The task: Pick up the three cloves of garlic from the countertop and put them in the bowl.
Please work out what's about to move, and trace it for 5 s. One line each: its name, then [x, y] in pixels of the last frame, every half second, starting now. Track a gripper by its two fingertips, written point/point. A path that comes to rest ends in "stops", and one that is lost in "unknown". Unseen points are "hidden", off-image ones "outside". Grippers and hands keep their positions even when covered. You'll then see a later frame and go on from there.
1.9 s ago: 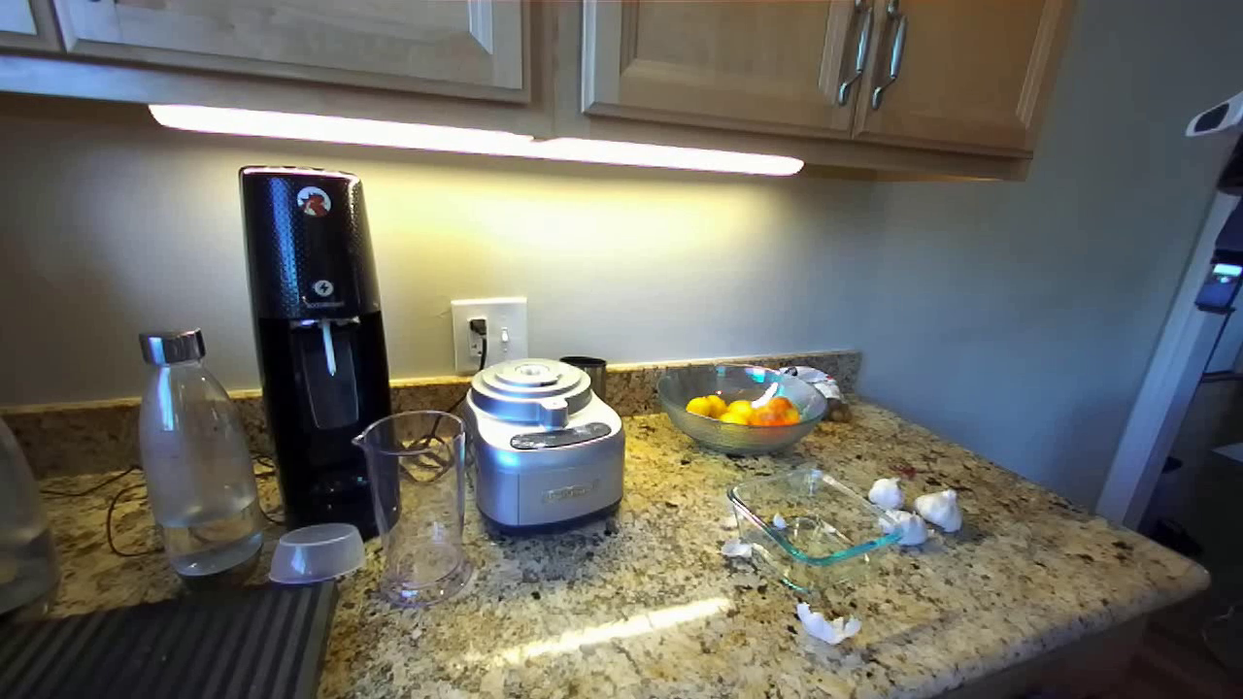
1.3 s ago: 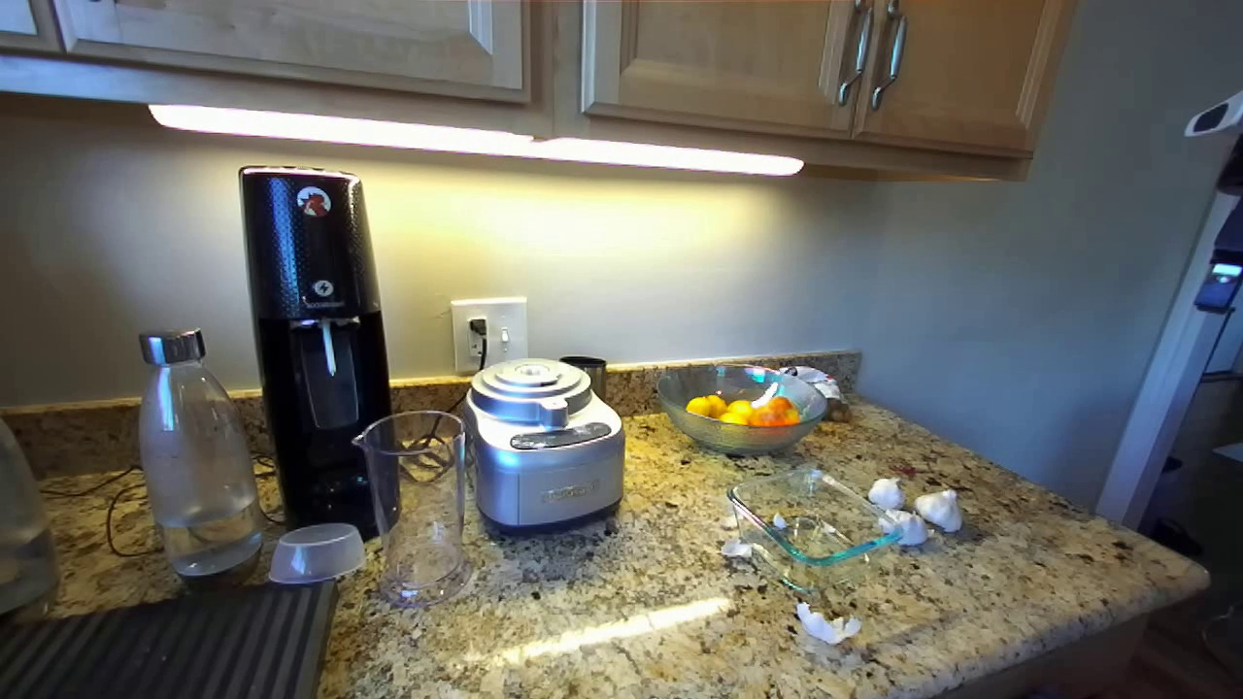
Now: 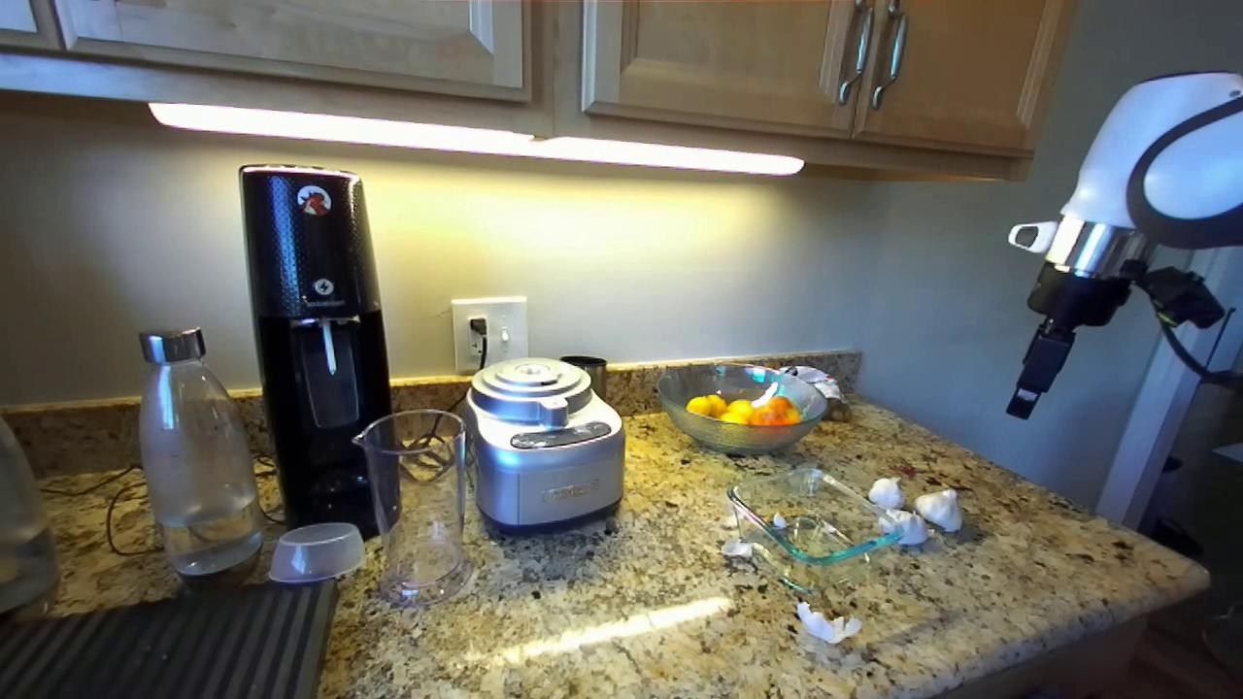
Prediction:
large white garlic bulb: [940, 511] [940, 511] [940, 511] [940, 511] [940, 511] [940, 511] [939, 505] [939, 498] [933, 482] [914, 440] [874, 464]
gripper: [1024, 390]/[1017, 414] [1022, 392]/[1015, 417] [1022, 408]/[1016, 434] [1002, 437]/[996, 464] [961, 465]/[955, 495] [941, 482]/[937, 514] [938, 497]/[935, 526] [937, 505]/[935, 528] [936, 472]/[933, 493] [912, 432]/[912, 454] [863, 448]/[869, 474]

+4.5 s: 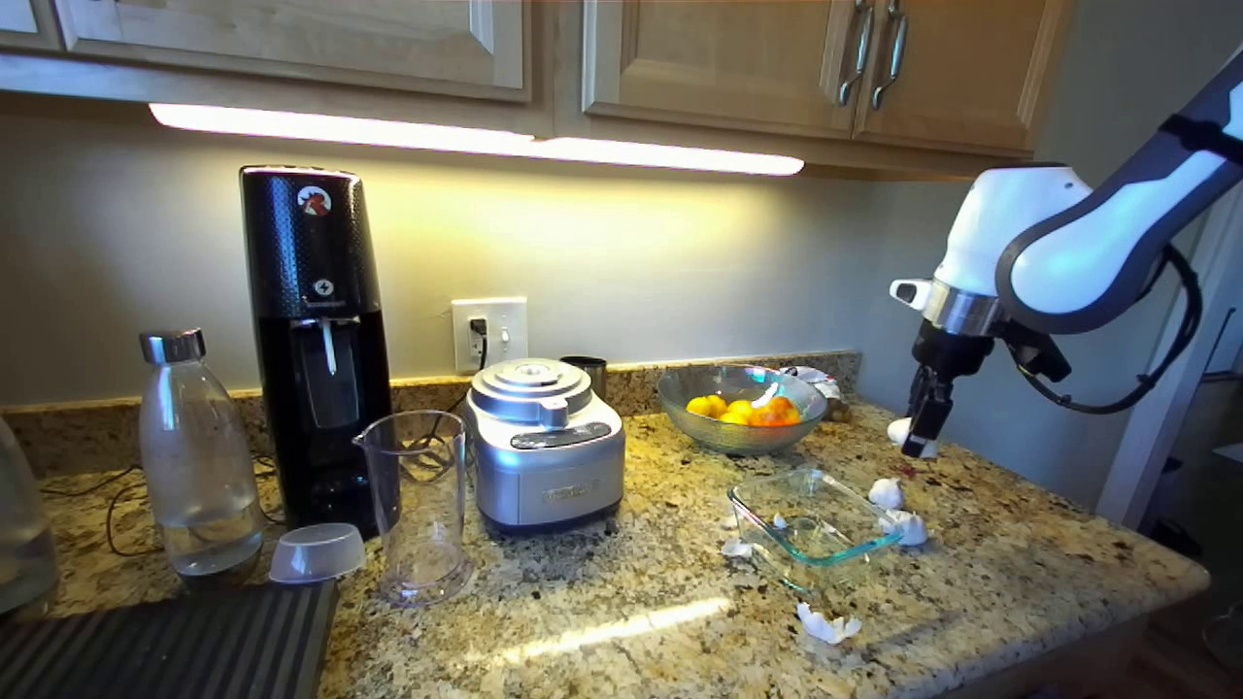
large white garlic bulb: [913, 437] [871, 466] [829, 495] [810, 509] [804, 519] [807, 527] [810, 535] stops
gripper: [909, 431]/[910, 453] [860, 450]/[866, 477] [823, 490]/[834, 521] [802, 508]/[814, 539] [795, 507]/[811, 545] [798, 475]/[812, 515] [845, 420]/[851, 452] [902, 404]/[891, 431] [920, 443]/[898, 468] [905, 475]/[879, 497] [896, 490]/[877, 506]

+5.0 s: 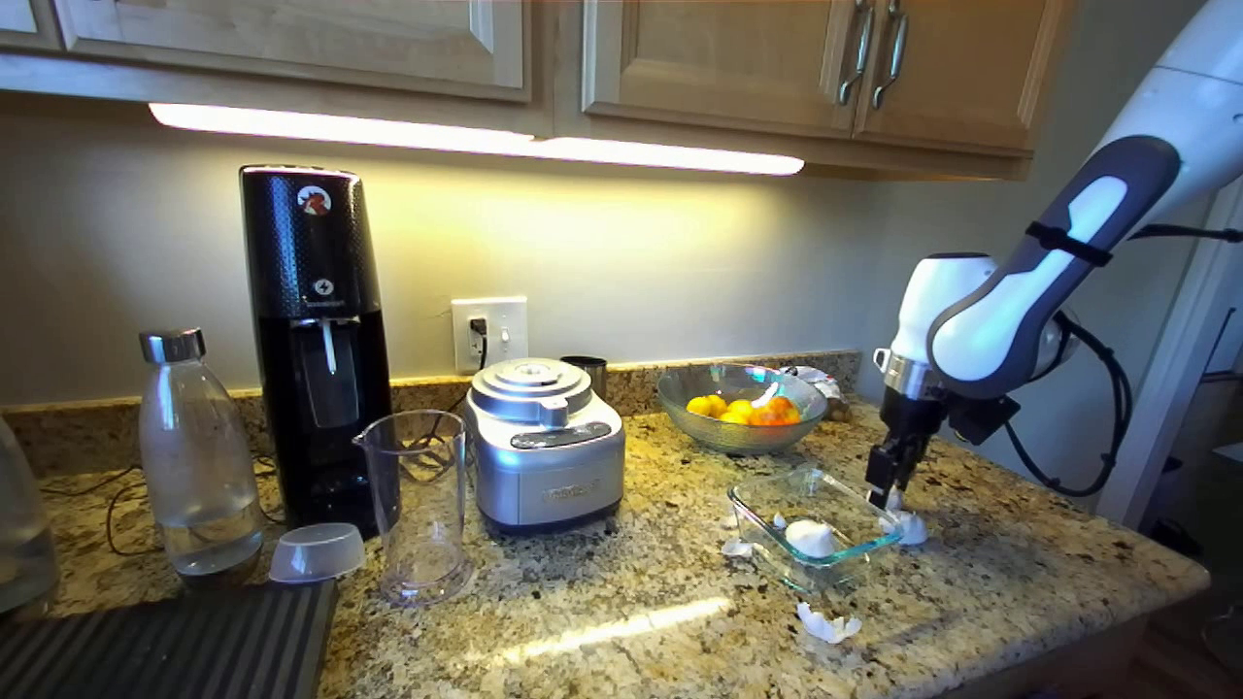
small white garlic bulb: [886, 493] [884, 495] [877, 473] [861, 452] [842, 445] [830, 476] [820, 504] [808, 506] stops
gripper: [896, 490]/[877, 506] [890, 496]/[877, 506] [883, 481]/[872, 490] [872, 435]/[862, 445] [840, 442]/[835, 453] [823, 485]/[821, 498] [818, 501]/[818, 518] [819, 491]/[821, 522] [840, 459]/[843, 487] [871, 429]/[872, 454] [896, 442]/[899, 467]

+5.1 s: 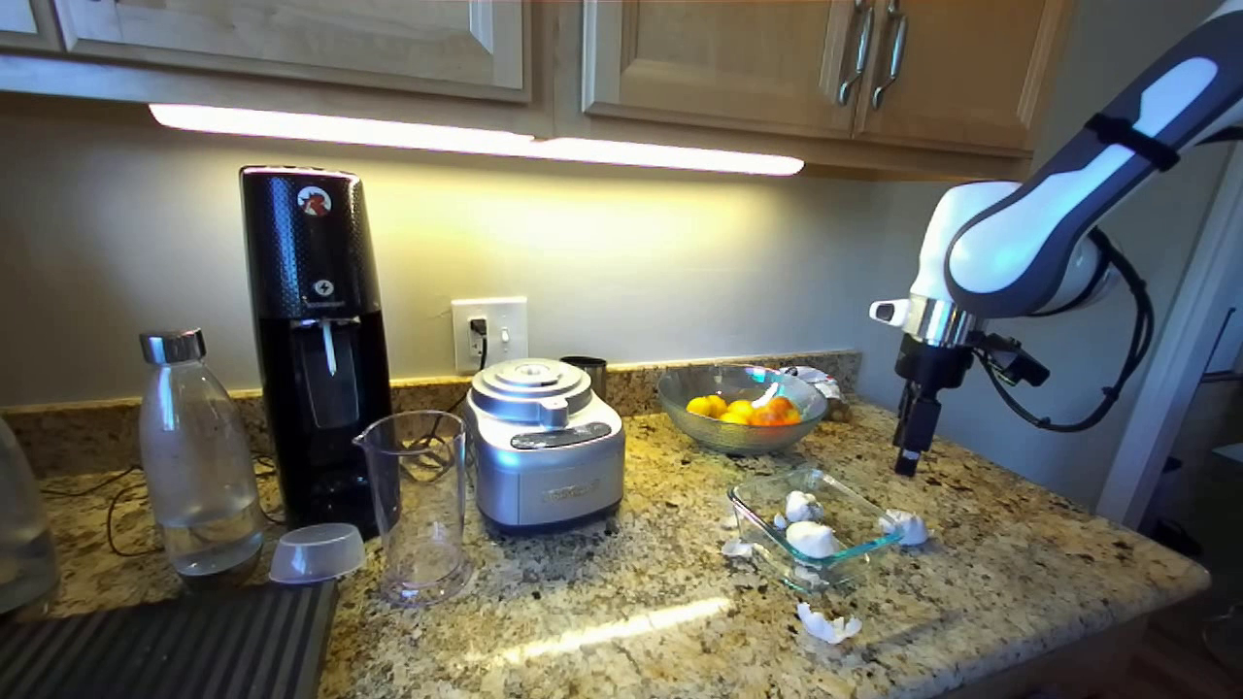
white garlic bulb with loose skin: [903, 526] [903, 526] [903, 526] [904, 525] [905, 518] [905, 489] [894, 461] [856, 459] [813, 473] [781, 498] [759, 518]
gripper: [901, 448]/[904, 474] [909, 467]/[914, 498] [913, 497]/[919, 532] [907, 511]/[912, 540] [902, 523]/[904, 539] [904, 507]/[904, 522] [893, 456]/[894, 470] [853, 462]/[855, 477] [807, 477]/[814, 494] [775, 497]/[784, 515] [763, 493]/[776, 521]

